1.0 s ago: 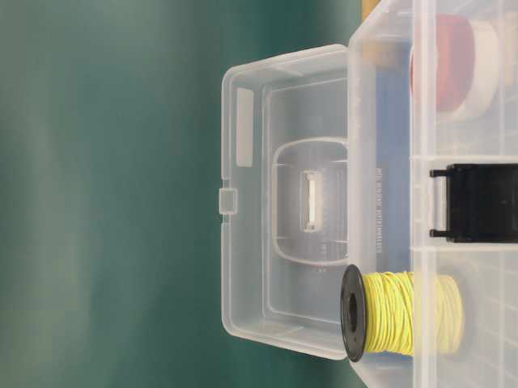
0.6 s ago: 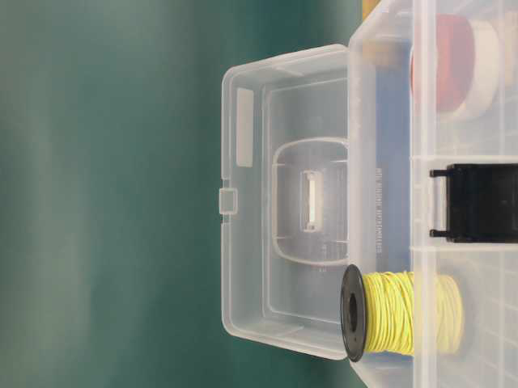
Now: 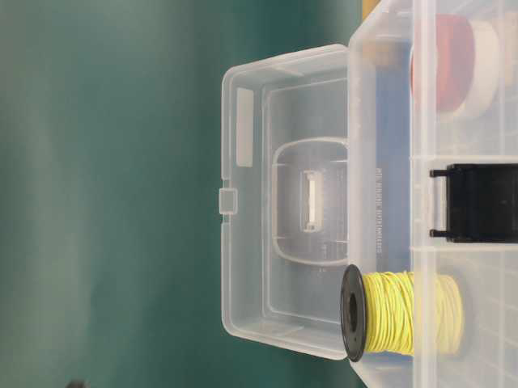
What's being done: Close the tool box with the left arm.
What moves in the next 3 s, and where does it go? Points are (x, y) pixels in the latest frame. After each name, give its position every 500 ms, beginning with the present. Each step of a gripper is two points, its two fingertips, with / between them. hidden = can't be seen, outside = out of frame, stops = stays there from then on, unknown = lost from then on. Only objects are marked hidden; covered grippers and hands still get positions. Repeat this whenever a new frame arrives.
clear plastic tool box lid: (287, 202) (287, 202) (286, 202) (277, 202) (288, 202) (313, 201) (339, 201)
black and white robot gripper: (73, 382)/(81, 383) (146, 287)/(153, 289) (241, 246)/(248, 250) (220, 249)/(226, 254) (199, 277)/(205, 281) (177, 322)/(183, 323) (155, 366)/(162, 366)

